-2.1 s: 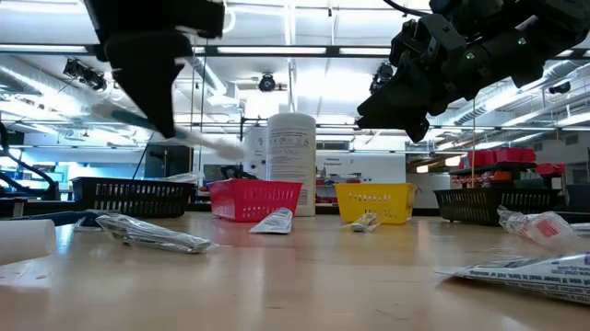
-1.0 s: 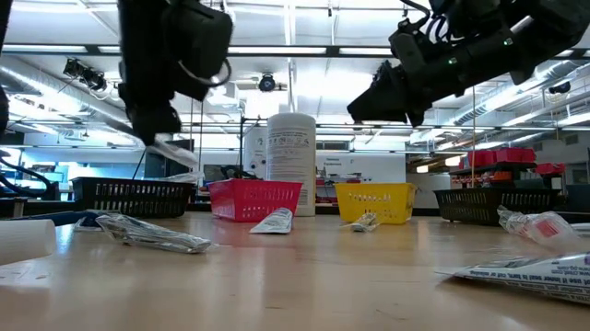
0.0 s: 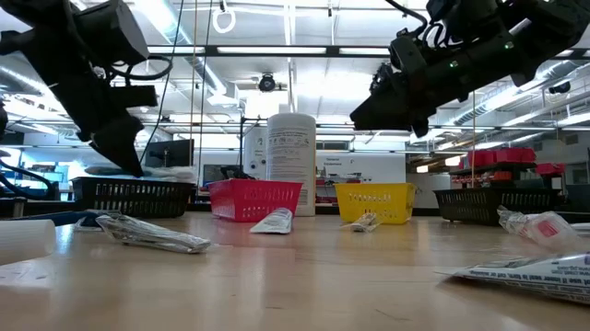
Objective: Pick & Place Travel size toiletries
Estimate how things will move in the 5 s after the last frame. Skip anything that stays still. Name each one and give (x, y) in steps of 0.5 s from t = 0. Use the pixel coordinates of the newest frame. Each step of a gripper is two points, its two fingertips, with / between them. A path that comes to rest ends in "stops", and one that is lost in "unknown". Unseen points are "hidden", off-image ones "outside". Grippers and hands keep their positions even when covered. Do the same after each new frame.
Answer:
wrapped teal toothbrush: (141, 172) (145, 177) (149, 179) (153, 182) stops
silver foil packet: (152, 234) (152, 234) (152, 234) (152, 234) (152, 234) (151, 235) (145, 235) (181, 213) (261, 158) (258, 174) (247, 190)
robot's left gripper: (138, 172)/(140, 174) (152, 162)/(159, 166) (145, 169)/(153, 170) (218, 109)/(221, 100) (224, 110)/(223, 95) (211, 182)/(192, 168) (141, 239)/(108, 235) (157, 234)/(145, 236) (273, 151)/(275, 153) (266, 181)/(270, 182) (257, 188)/(265, 190)
robot's right gripper: (351, 119)/(355, 127) (351, 118)/(355, 127) (348, 111)/(351, 119) (347, 110)/(350, 116) (346, 114)/(349, 120) (347, 115)/(350, 122) (353, 129)/(356, 136) (354, 131)/(358, 138) (354, 131)/(358, 139) (355, 133)/(359, 140) (366, 150)/(370, 156)

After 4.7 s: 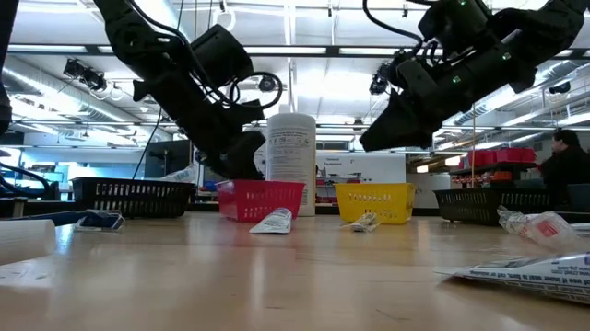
white toothpaste tube: (535, 277) (535, 277) (535, 277) (535, 277) (535, 277) (529, 274) (520, 269) (511, 263) (484, 226) (391, 114) (386, 146)
robot's left gripper: (257, 190)/(262, 191) (261, 185)/(269, 187) (261, 185)/(269, 187) (261, 185)/(269, 187) (262, 187)/(270, 188) (264, 187)/(272, 187) (269, 183)/(277, 182) stops
robot's right gripper: (361, 144)/(365, 150) (368, 147)/(371, 154) (413, 111)/(404, 127) outside (557, 15)/(515, 73) outside outside outside (577, 216)/(564, 217) (414, 127)/(418, 126) (394, 165)/(397, 162)

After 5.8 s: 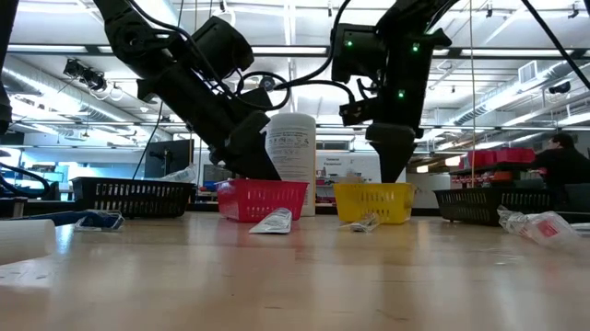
blue disposable razor: (65, 220) (65, 220) (65, 220) (65, 220) (65, 220) (65, 220) (65, 220) (65, 220) (59, 219) (121, 183) (235, 127)
robot's left gripper: (272, 184)/(279, 183) (274, 182)/(281, 182) (282, 172)/(289, 172) (308, 130)/(314, 126) (164, 176)/(168, 176) (18, 194)/(27, 193) (31, 205)/(44, 204) (54, 201)/(65, 199) (29, 236)/(39, 236) (128, 194)/(132, 193) (239, 133)/(243, 132)
robot's right gripper: (387, 190)/(390, 187) (374, 170)/(378, 168) (434, 162)/(436, 160) (439, 167)/(441, 164) (361, 161)/(368, 161) (287, 127)/(295, 131) (283, 126)/(291, 130) (283, 126)/(291, 130) (282, 125)/(289, 131) (282, 122)/(288, 132) (419, 121)/(415, 130)

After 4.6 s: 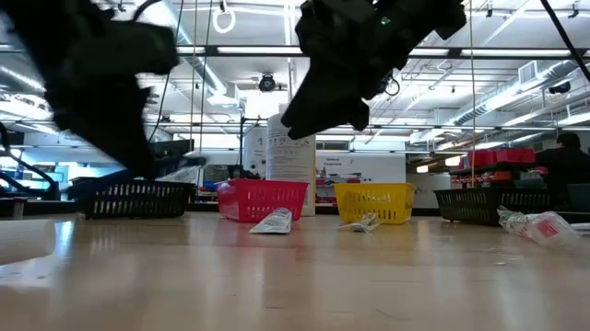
blue disposable razor: (136, 174) (257, 118) (328, 76) (354, 57) (359, 42) (363, 34) (365, 33) (371, 39) (397, 69) (424, 99) (454, 128)
robot's left gripper: (154, 178)/(158, 177) (260, 123)/(264, 123) (353, 67)/(355, 64) (358, 58)/(360, 54) (360, 51)/(363, 47) (367, 36)/(369, 31) (367, 36)/(369, 31) (365, 44)/(367, 39) (357, 56)/(363, 48) (328, 91)/(339, 85) (320, 101)/(330, 96)
robot's right gripper: (289, 123)/(294, 136) (450, 115)/(448, 121) (487, 97)/(486, 100) (398, 115)/(403, 122) (362, 73)/(363, 82) (348, 48)/(348, 60) (333, 51)/(334, 58) (334, 60)/(334, 64) (335, 63)/(336, 66) (382, 114)/(383, 115) (484, 168)/(487, 168)

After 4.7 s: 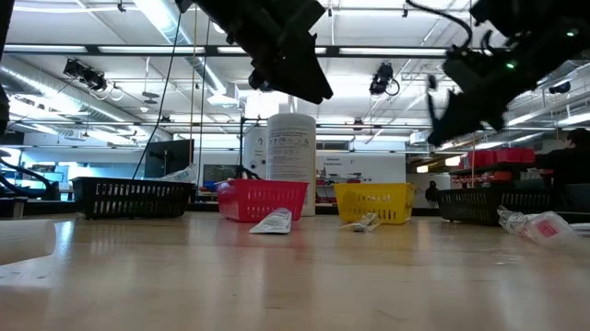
blue disposable razor: (434, 111) (467, 139) (495, 166) (502, 186) hidden hidden hidden hidden hidden hidden hidden
robot's left gripper: (320, 101)/(330, 96) (321, 101)/(330, 96) (321, 100)/(329, 96) (323, 98)/(331, 94) (326, 94)/(335, 90) (329, 94)/(338, 88) (331, 89)/(342, 77) (294, 112)/(307, 103) (298, 108)/(312, 98) (309, 94)/(321, 88) (306, 104)/(318, 99)
robot's right gripper: (430, 142)/(432, 143) (500, 178)/(503, 178) (506, 193)/(510, 193) (505, 198)/(513, 198) (455, 177)/(462, 178) (412, 143)/(417, 146) (417, 150)/(422, 149) (401, 126)/(407, 127) (396, 128)/(401, 130) (427, 154)/(426, 161) (493, 136)/(478, 146)

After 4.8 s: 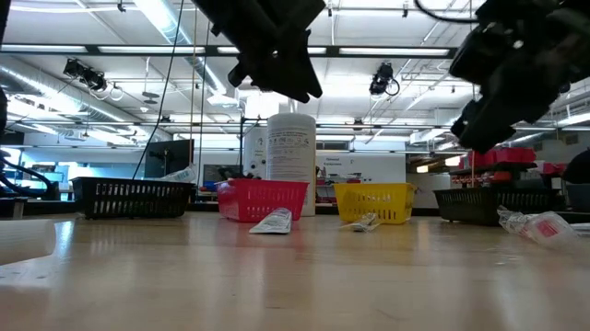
wrapped red toothbrush: (538, 227) (520, 226) (501, 225) (446, 185) (377, 116) (364, 95) (370, 71) (373, 55) (363, 49) (340, 52) (316, 74)
robot's left gripper: (307, 100)/(319, 95) (306, 105)/(318, 100) (308, 106)/(321, 99) (311, 100)/(323, 92) (308, 97)/(321, 89) (310, 92)/(323, 85) (353, 52)/(365, 39) (377, 74)/(391, 64) (379, 53)/(392, 41) (382, 60)/(386, 57) (367, 85)/(367, 85)
robot's right gripper: (476, 133)/(464, 144) (538, 185)/(516, 190) (518, 242)/(496, 236) (459, 219)/(454, 217) (352, 100)/(353, 99) (340, 54)/(340, 55) (345, 25)/(344, 27) (348, 12)/(347, 15) outside/(343, 2) outside (333, 30)/(331, 36)

